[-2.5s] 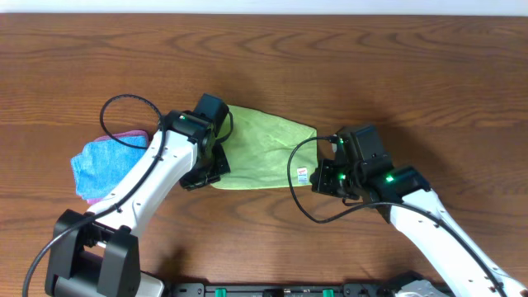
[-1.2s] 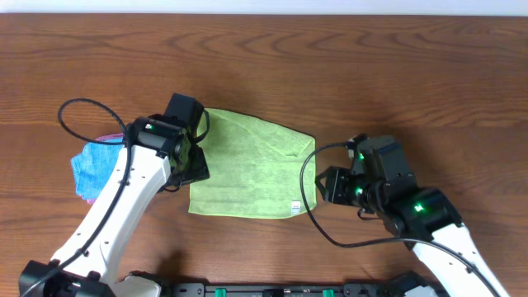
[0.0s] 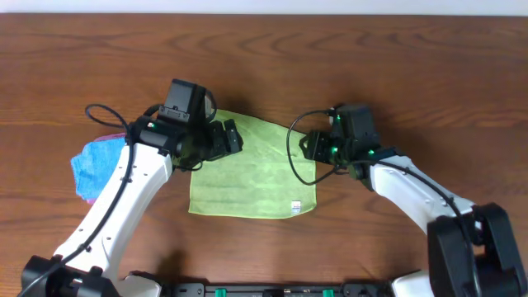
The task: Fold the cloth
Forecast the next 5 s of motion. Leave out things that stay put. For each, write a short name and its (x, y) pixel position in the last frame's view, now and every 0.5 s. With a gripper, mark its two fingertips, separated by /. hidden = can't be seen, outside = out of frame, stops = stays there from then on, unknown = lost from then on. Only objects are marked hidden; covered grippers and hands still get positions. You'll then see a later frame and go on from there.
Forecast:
green cloth: (250, 167) (250, 167) (250, 167) (250, 167) (252, 164) (256, 160) (263, 153) (270, 145) (277, 138) stops
robot's left gripper: (206, 154)/(241, 141) (208, 153)/(243, 140) (208, 153)/(243, 140) (208, 153)/(243, 140) (208, 153)/(243, 140) (208, 153)/(242, 141) (208, 153)/(242, 140) (207, 158)/(241, 145) (206, 159)/(241, 146) (204, 163)/(241, 149) (199, 181)/(229, 160)
robot's right gripper: (301, 143)/(317, 147) (297, 142)/(312, 146) (295, 141)/(308, 145) (294, 136)/(305, 139) (297, 133)/(297, 133) (295, 122)/(295, 122) (303, 110)/(303, 110) (306, 96)/(306, 96) (309, 62)/(318, 86) (328, 74)/(342, 99) (355, 122)/(384, 141)

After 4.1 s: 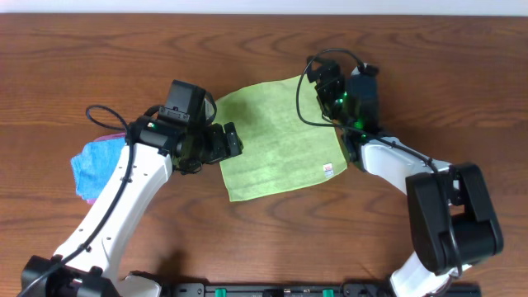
robot's left gripper: (206, 159)/(241, 146) (205, 165)/(240, 151) (196, 188)/(225, 165) (207, 198)/(222, 167) (219, 209)/(236, 177) (225, 208)/(241, 176) (234, 202)/(249, 170) (239, 197)/(248, 179) (240, 191)/(241, 188) (240, 191)/(240, 190) (241, 194)/(241, 193)
robot's right gripper: (311, 57)/(320, 82) (337, 83)/(355, 108) (357, 127)/(387, 145) (349, 137)/(380, 151) (342, 142)/(370, 157) (341, 146)/(369, 162) (338, 156)/(365, 172) (335, 159)/(360, 175) (319, 157)/(342, 170) (329, 165)/(339, 170) (334, 177)/(334, 177)

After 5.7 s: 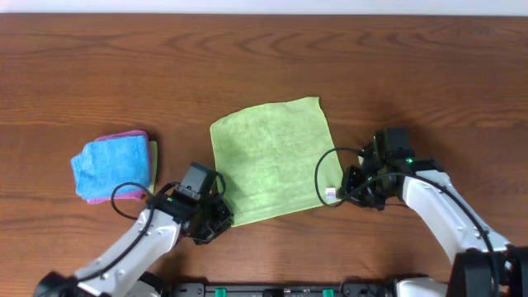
green cloth: (276, 161) (275, 160) (274, 159) (272, 158) (273, 153) (273, 148) (273, 143) stops
robot's left gripper: (231, 224)/(231, 223) (229, 230)/(229, 230) (226, 230)/(226, 229) (223, 202)/(224, 202) (219, 185)/(220, 184) (219, 160)/(219, 160) (217, 146)/(217, 146) (212, 138)/(212, 138) (213, 138)/(214, 138) (213, 137)/(213, 137) (207, 139)/(211, 135)
robot's right gripper: (338, 196)/(338, 196) (331, 195)/(331, 195) (332, 182)/(332, 182) (333, 169)/(333, 169) (328, 151)/(328, 151) (326, 139)/(326, 139) (323, 118)/(323, 118) (320, 116)/(320, 116) (323, 112)/(323, 112) (320, 114)/(320, 114) (319, 109)/(324, 111)

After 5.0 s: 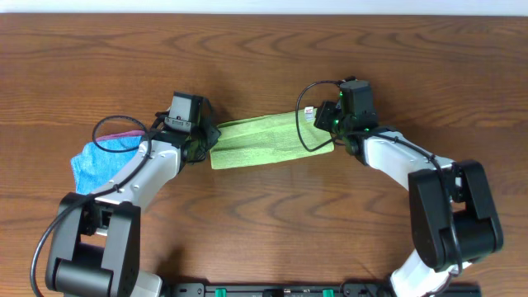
robot's left gripper: (208, 138)/(211, 135) (199, 146)/(217, 128) (197, 145)/(224, 123) (214, 141)/(238, 126) (232, 135)/(232, 135) (233, 145)/(233, 145) (231, 148)/(231, 147) (228, 151)/(229, 150) stops
robot's right gripper: (319, 109)/(324, 111) (315, 114)/(329, 119) (316, 120)/(344, 134) (320, 131)/(345, 156) (325, 133)/(348, 160) (325, 130)/(346, 156) (321, 133)/(341, 157) (312, 136)/(331, 159) (309, 133)/(324, 151) (312, 134)/(323, 148) (317, 139)/(322, 144)

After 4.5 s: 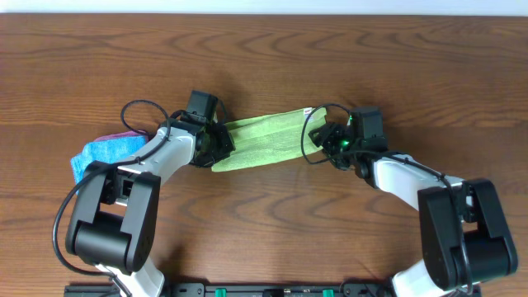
green cloth: (271, 139) (271, 139) (270, 141) (267, 143) (260, 141) (254, 140) (247, 141) (240, 142) (234, 143) (231, 144) (227, 144)
robot's left gripper: (228, 152)/(228, 151) (227, 153)/(228, 152) (225, 155)/(225, 155) (221, 156)/(221, 155) (221, 155)/(221, 155) (221, 155)/(221, 155) (221, 155)/(221, 155) (208, 152)/(209, 152) (184, 131)/(185, 131) (178, 126)/(179, 125) (174, 127)/(175, 127)
robot's right gripper: (311, 134)/(323, 148) (319, 141)/(321, 143) (320, 142)/(320, 142) (313, 141)/(313, 141) (304, 137)/(304, 137) (282, 132)/(282, 132) (265, 138)/(265, 138) (248, 130)/(248, 130) (234, 136)/(234, 136) (221, 144)/(221, 144) (203, 149)/(203, 149)

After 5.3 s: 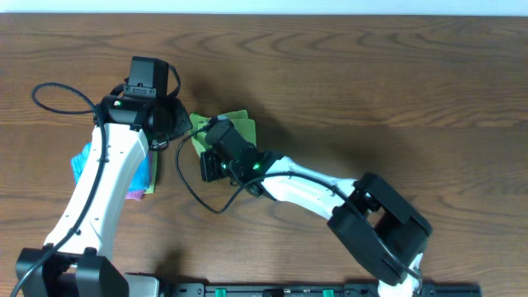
robot's left gripper: (174, 127)/(175, 126) (173, 120)/(174, 119) (159, 122)/(176, 114) (139, 137)/(176, 117) (133, 150)/(172, 127) (122, 178)/(163, 155) (128, 201)/(164, 172) (166, 215)/(188, 189) (191, 207)/(201, 180) (190, 198)/(196, 168) (200, 188)/(206, 158)
robot's right gripper: (202, 161)/(202, 161) (182, 170)/(215, 160) (204, 149)/(240, 136) (314, 139)/(361, 130) (382, 208)/(428, 211) (418, 197)/(462, 219) (424, 196)/(468, 220) stops

